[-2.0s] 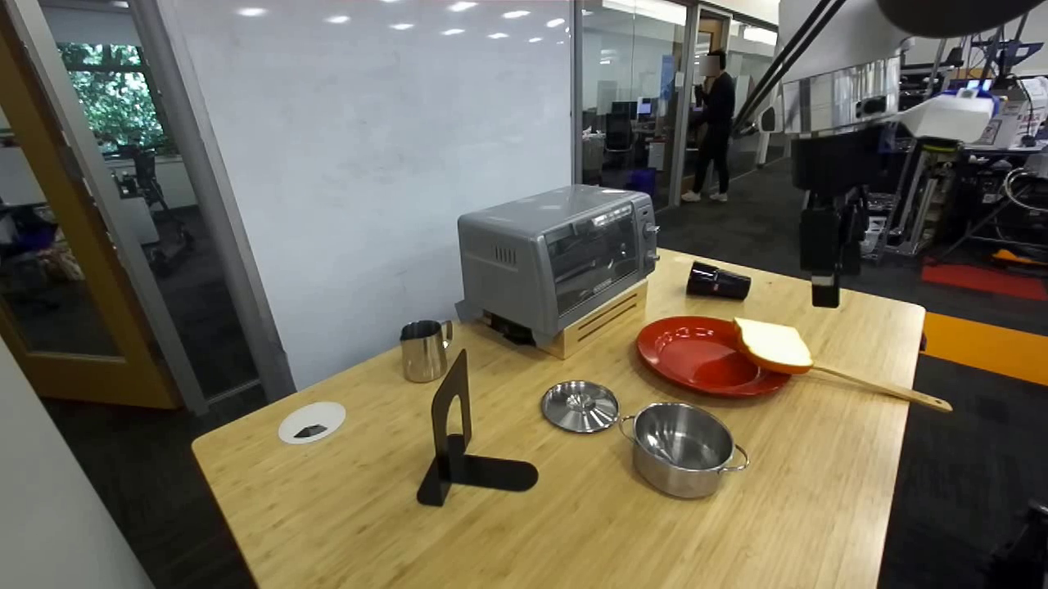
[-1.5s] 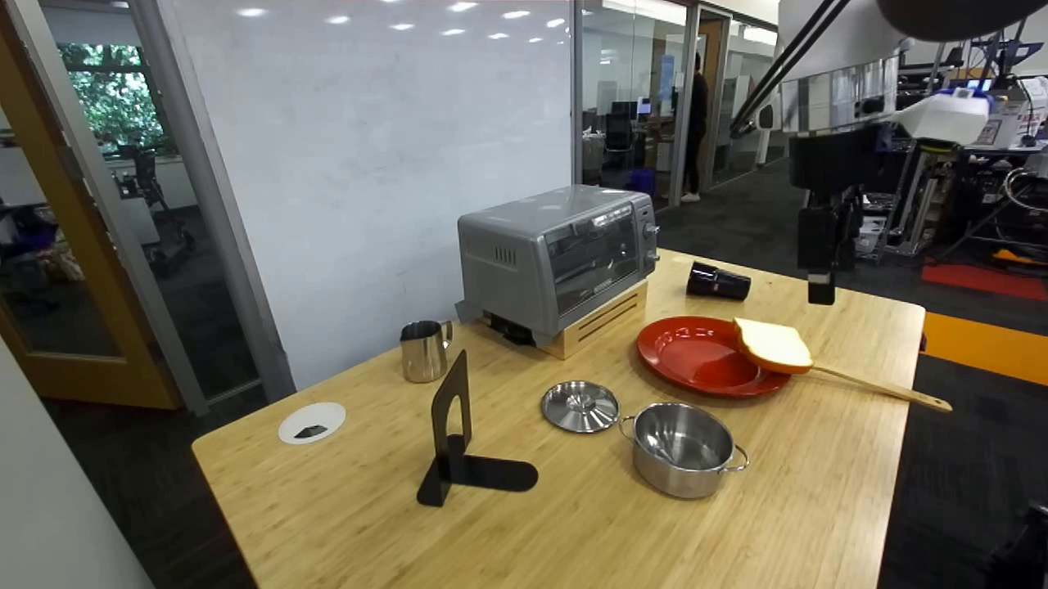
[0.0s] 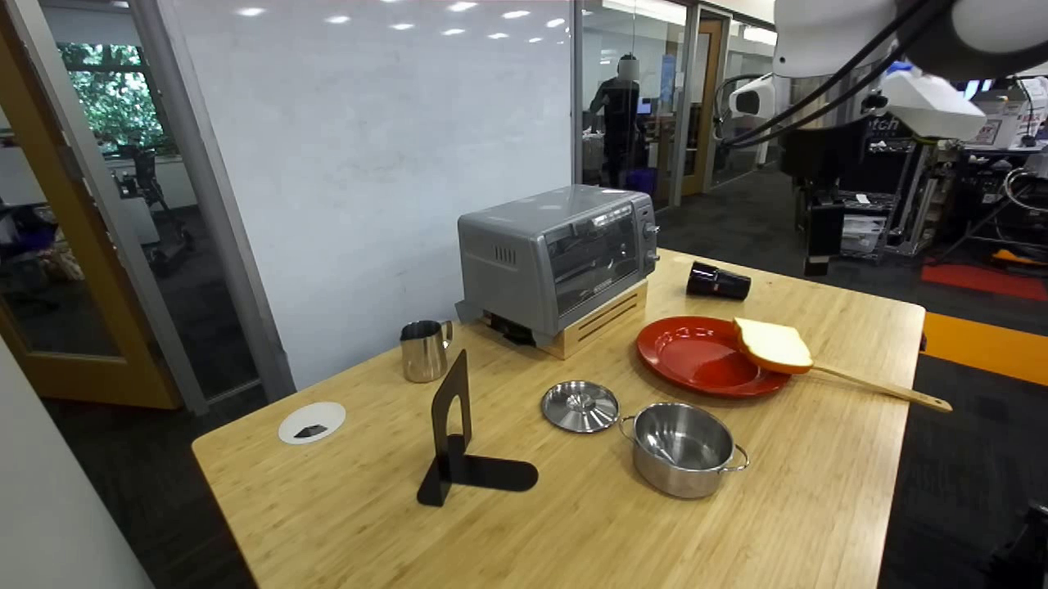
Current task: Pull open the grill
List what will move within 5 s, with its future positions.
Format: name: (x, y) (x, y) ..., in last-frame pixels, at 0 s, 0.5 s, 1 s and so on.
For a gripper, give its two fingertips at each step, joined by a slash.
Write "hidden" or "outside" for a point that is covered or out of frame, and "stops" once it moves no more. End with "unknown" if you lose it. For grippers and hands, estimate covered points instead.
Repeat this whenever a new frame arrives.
gripper: (803, 231)/(814, 272) (809, 232)/(807, 273) (798, 196)/(782, 230) (791, 197)/(774, 230) (771, 187)/(751, 219) (718, 166)/(708, 194) (705, 170)/(706, 197) (687, 166)/(692, 193) (653, 174)/(673, 203) (631, 185)/(660, 217) (618, 193)/(646, 229)

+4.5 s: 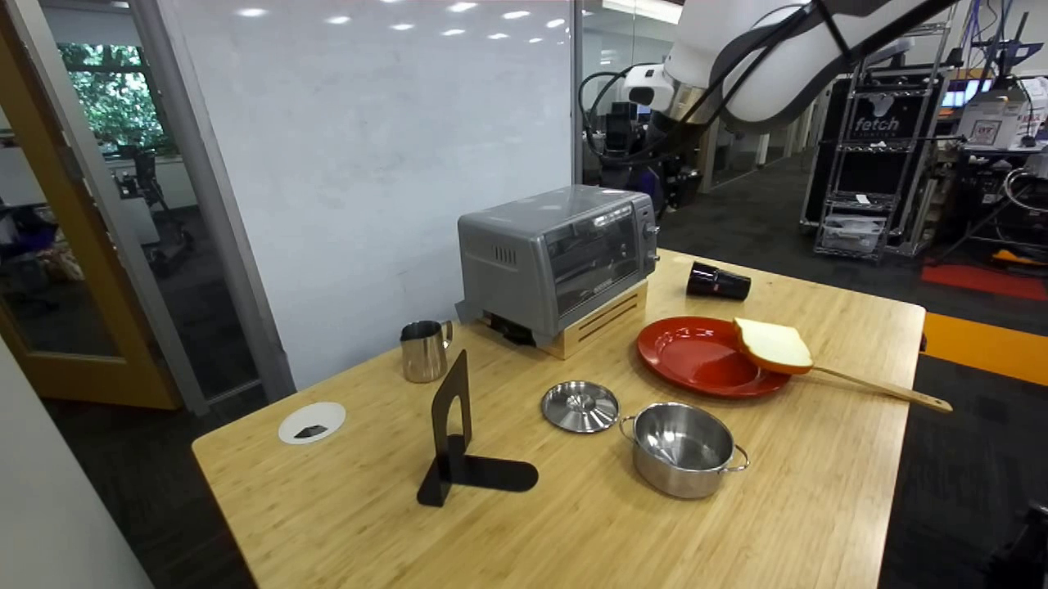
glass toaster oven door: (594, 262) (594, 262) (594, 262) (594, 262) (596, 262) (597, 263) (599, 264) (602, 266) (606, 268) (613, 274) (621, 282)
gripper: (633, 185)/(662, 217) (619, 192)/(646, 228) (615, 203)/(642, 239) (612, 207)/(640, 242) (604, 207)/(631, 242) (613, 217)/(642, 248) (621, 223)/(652, 251) (624, 229)/(656, 256) (632, 239)/(665, 266) (640, 248)/(675, 276) (650, 257)/(688, 286)

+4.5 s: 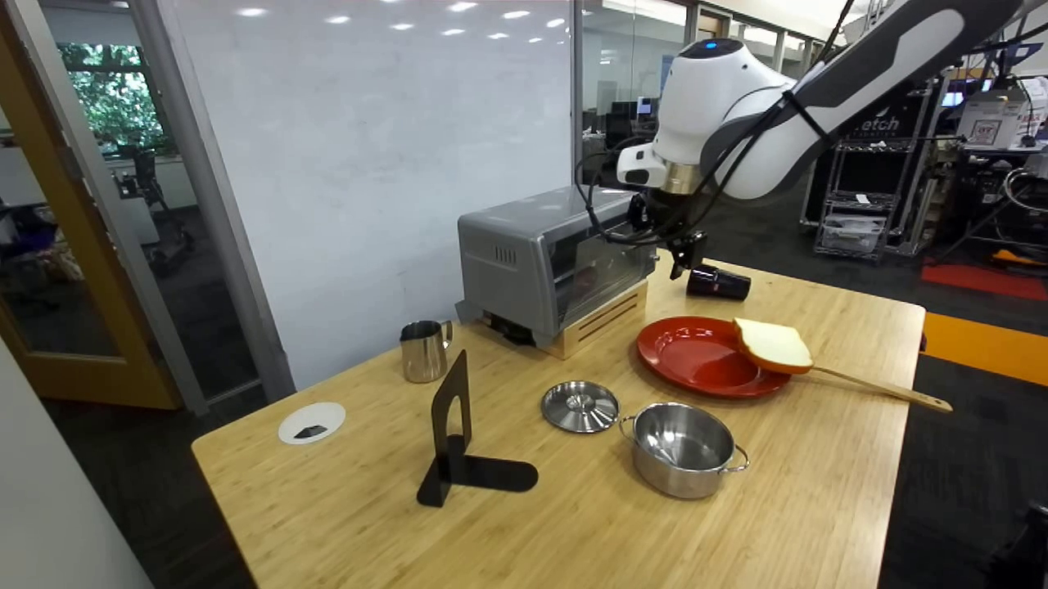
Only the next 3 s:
glass toaster oven door: (612, 273) (621, 281) (630, 295) (640, 316) (646, 329) stops
slice of bread: (773, 345) (773, 345) (774, 343) (775, 338) (784, 345) (795, 357) (797, 358)
wooden spatula: (842, 376) (842, 376) (842, 375) (843, 371) (849, 375) (861, 386) (865, 388)
gripper: (640, 248)/(674, 275) (649, 257)/(687, 286) (661, 259)/(702, 289) (672, 266)/(714, 295) (700, 277)/(746, 301) (686, 263)/(725, 291) (673, 225)/(696, 256)

